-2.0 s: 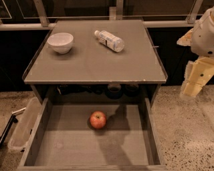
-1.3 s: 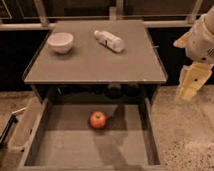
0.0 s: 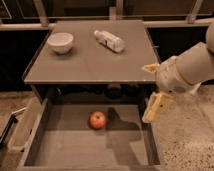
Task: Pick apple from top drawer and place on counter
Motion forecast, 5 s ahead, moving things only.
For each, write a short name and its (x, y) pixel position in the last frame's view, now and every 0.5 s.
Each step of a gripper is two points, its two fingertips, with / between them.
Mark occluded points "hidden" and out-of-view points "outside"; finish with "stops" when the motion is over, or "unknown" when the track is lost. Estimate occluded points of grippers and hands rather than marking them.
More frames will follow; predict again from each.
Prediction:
robot gripper: (142, 68)/(145, 121) (134, 78)/(138, 129) (127, 89)/(128, 137) (120, 92)/(121, 137) (115, 95)/(114, 138) (113, 98)/(108, 137) (109, 100)/(102, 137) (103, 104)/(95, 140) (100, 106)/(91, 141) (103, 105)/(95, 138) (101, 107)/(94, 135)

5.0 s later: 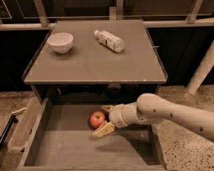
red apple: (98, 120) (96, 122) (96, 122) (98, 121) (102, 115) (111, 98) (122, 75) (120, 60) (120, 54) (122, 52) (121, 57)
robot gripper: (101, 107)/(94, 135) (98, 112)/(93, 130) (98, 112)/(93, 129) (99, 110)/(95, 128) (102, 104)/(99, 123) (111, 87)/(109, 107) (122, 62)/(120, 83) (120, 48)/(117, 66) (121, 44)/(116, 59) (122, 43)/(117, 57) (122, 48)/(117, 61)

